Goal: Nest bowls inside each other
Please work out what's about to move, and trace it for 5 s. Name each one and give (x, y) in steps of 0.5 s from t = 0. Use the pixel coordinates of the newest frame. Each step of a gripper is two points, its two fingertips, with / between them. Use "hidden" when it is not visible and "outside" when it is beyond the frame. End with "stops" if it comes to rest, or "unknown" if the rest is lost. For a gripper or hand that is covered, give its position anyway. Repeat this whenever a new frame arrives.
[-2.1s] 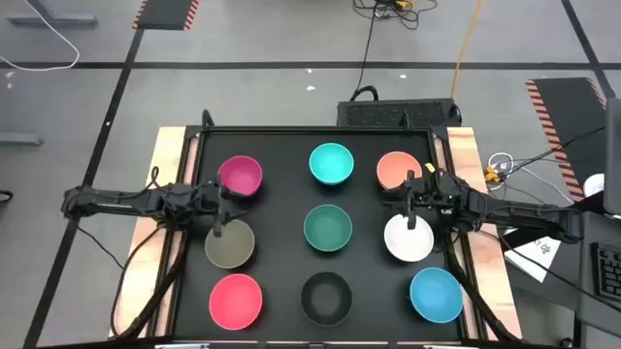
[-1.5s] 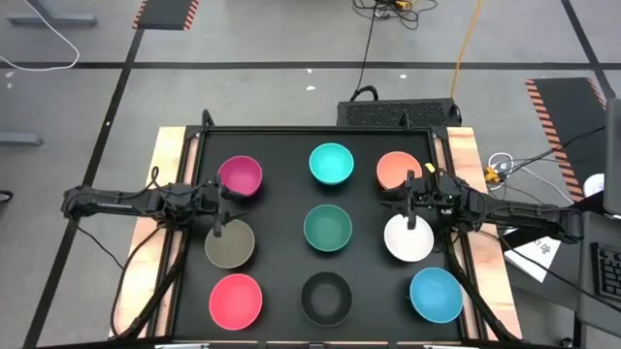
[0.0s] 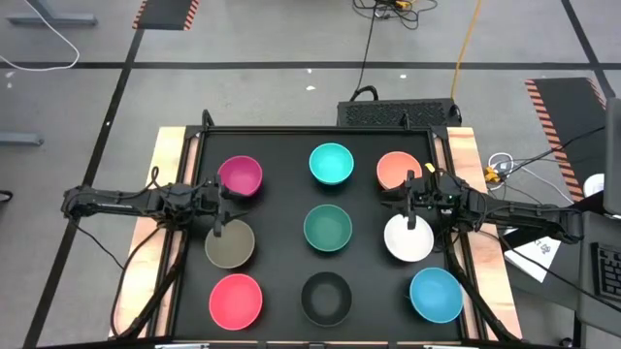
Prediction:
left gripper: (248, 197)/(248, 211) (248, 197)/(248, 211) (248, 197)/(248, 211) (248, 197)/(248, 211) (248, 197)/(248, 211) (245, 188)/(246, 204) (242, 180)/(243, 197) (240, 178)/(242, 196) (235, 180)/(236, 200) stops
right gripper: (381, 192)/(381, 203) (381, 192)/(381, 203) (381, 192)/(381, 203) (381, 191)/(381, 203) (380, 191)/(380, 203) (386, 184)/(386, 196) (391, 177)/(392, 189) stops

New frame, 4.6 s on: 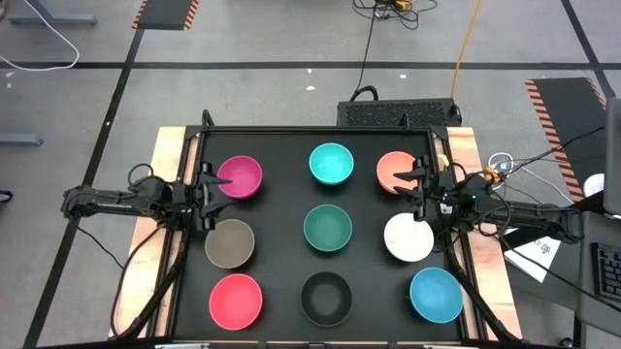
left gripper: (233, 181)/(234, 202) (231, 180)/(232, 201) (230, 179)/(230, 199) (232, 181)/(231, 201) (237, 185)/(235, 204) (238, 186)/(237, 205) (239, 187)/(238, 206) (240, 189)/(238, 208) (241, 191)/(239, 209) stops
right gripper: (393, 174)/(393, 187) (393, 174)/(393, 187) (392, 174)/(393, 187) (397, 165)/(395, 176) (404, 153)/(396, 164) (401, 158)/(393, 172) (400, 162)/(392, 177) (400, 167)/(391, 182) (399, 173)/(389, 187) (397, 178)/(389, 190) (393, 181)/(389, 187)

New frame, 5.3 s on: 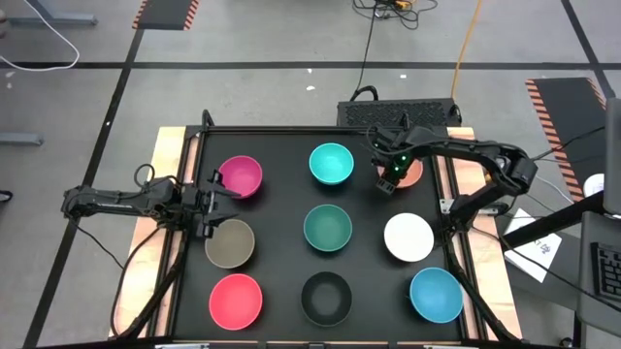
peach bowl: (400, 169) (400, 163) (383, 156) (356, 175) (336, 199) (335, 210) (333, 216) (331, 219) (329, 223) (329, 226) (332, 221)
right gripper: (393, 179)/(390, 185) (394, 174)/(391, 180) (382, 169)/(381, 174) (358, 189)/(359, 195) (343, 212)/(343, 218) (340, 225)/(341, 231) (338, 231)/(339, 237) stops

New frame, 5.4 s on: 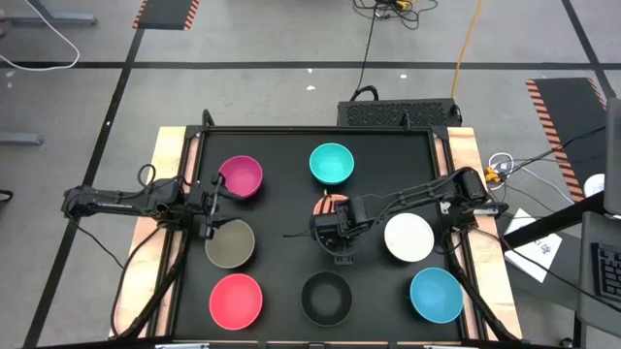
left gripper: (244, 199)/(242, 217) (244, 199)/(242, 217) (244, 199)/(242, 217) (244, 199)/(242, 218) (241, 195)/(238, 215) (240, 185)/(239, 204) (227, 159)/(232, 175) (232, 155)/(242, 169) (232, 164)/(243, 179) (232, 174)/(243, 188) (242, 181)/(248, 191)
right gripper: (338, 234)/(339, 239) (342, 232)/(343, 238) (342, 233)/(343, 239) (340, 226)/(341, 239) (328, 206)/(330, 222) (349, 196)/(348, 212) (362, 191)/(357, 204) (373, 180)/(370, 195) (378, 184)/(377, 198) (378, 188)/(377, 201) (377, 191)/(378, 204)

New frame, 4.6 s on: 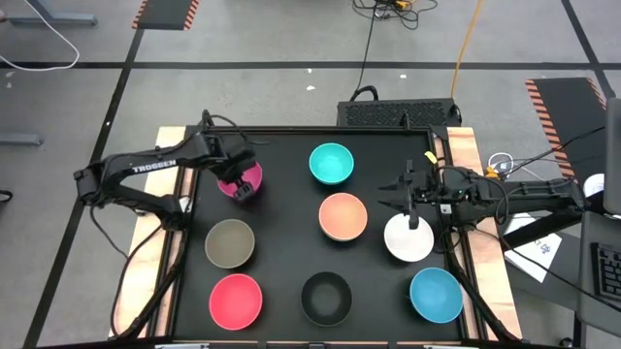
magenta bowl: (240, 176) (240, 176) (247, 166) (259, 162) (317, 189) (336, 200) (341, 205) (345, 209) (347, 209) (345, 213) (344, 213)
left gripper: (233, 175)/(243, 190) (244, 183)/(250, 192) (252, 176)/(255, 183) (261, 175)/(263, 181) (305, 203)/(304, 208) (327, 212)/(325, 218) (331, 218)/(329, 223) (335, 223)/(333, 229) (337, 223)/(335, 229) (337, 223)/(332, 236) (319, 205)/(316, 222)

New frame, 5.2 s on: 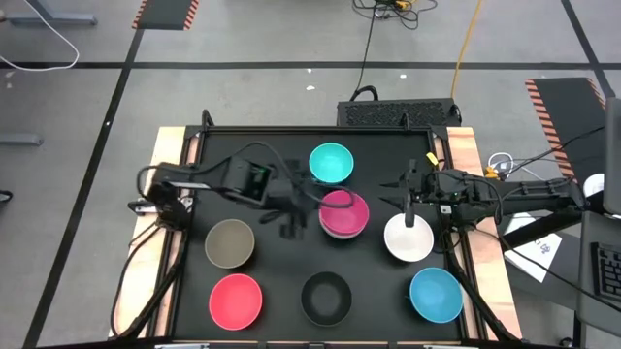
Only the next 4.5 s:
left gripper: (312, 198)/(310, 217) (284, 186)/(282, 207) (271, 188)/(271, 207) (272, 191)/(271, 209) stops
right gripper: (378, 184)/(377, 198) (385, 189)/(385, 202) (399, 195)/(398, 208) (400, 215)/(395, 230) (404, 232)/(398, 247) (405, 240)/(399, 255) (403, 247)/(399, 258) stops

